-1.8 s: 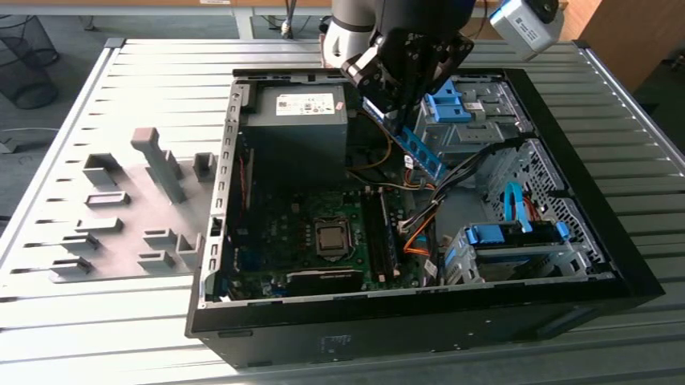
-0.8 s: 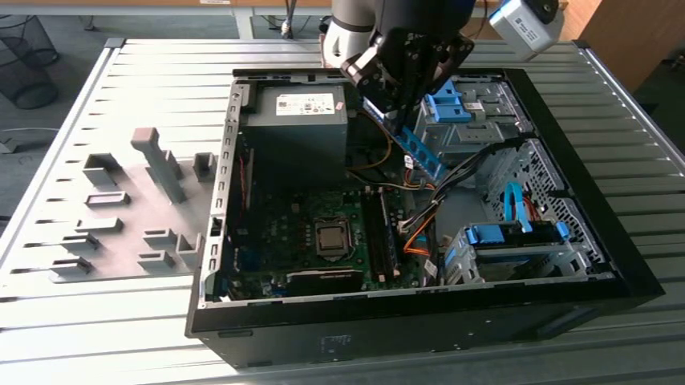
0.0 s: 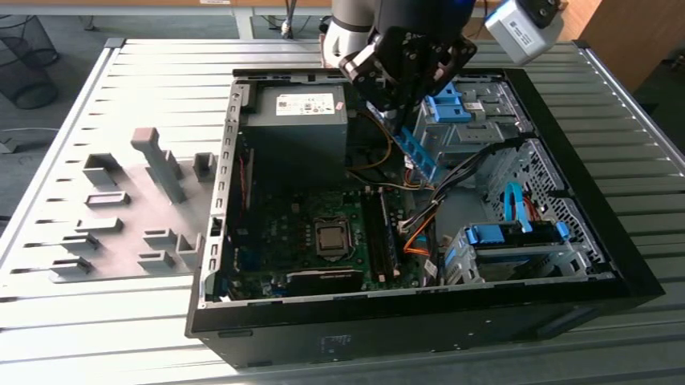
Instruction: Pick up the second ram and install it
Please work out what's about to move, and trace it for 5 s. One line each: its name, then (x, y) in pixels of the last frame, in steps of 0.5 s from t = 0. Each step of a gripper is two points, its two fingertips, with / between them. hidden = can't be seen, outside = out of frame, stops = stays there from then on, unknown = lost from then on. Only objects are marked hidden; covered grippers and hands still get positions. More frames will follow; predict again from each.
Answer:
blue RAM stick: (400, 137) (400, 138) (400, 138) (400, 138) (400, 139) (399, 140) (398, 141) (398, 144) (397, 146) (397, 149) (396, 152)

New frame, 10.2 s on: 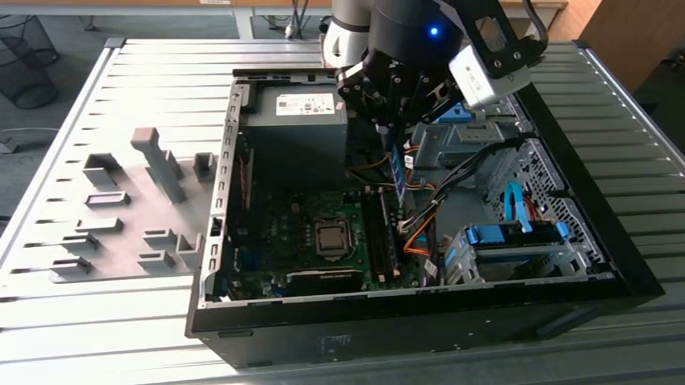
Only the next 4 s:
blue RAM stick: (395, 161) (394, 165) (394, 168) (393, 175) (392, 181) (391, 187) (392, 192) (393, 197) (394, 201)
gripper: (391, 154)/(387, 154) (390, 156)/(387, 156) (389, 159)/(386, 159) (388, 164)/(385, 165) (387, 170)/(384, 170) (386, 175)/(383, 175) (386, 180)/(383, 180) (389, 184)/(386, 184) (391, 188)/(388, 188)

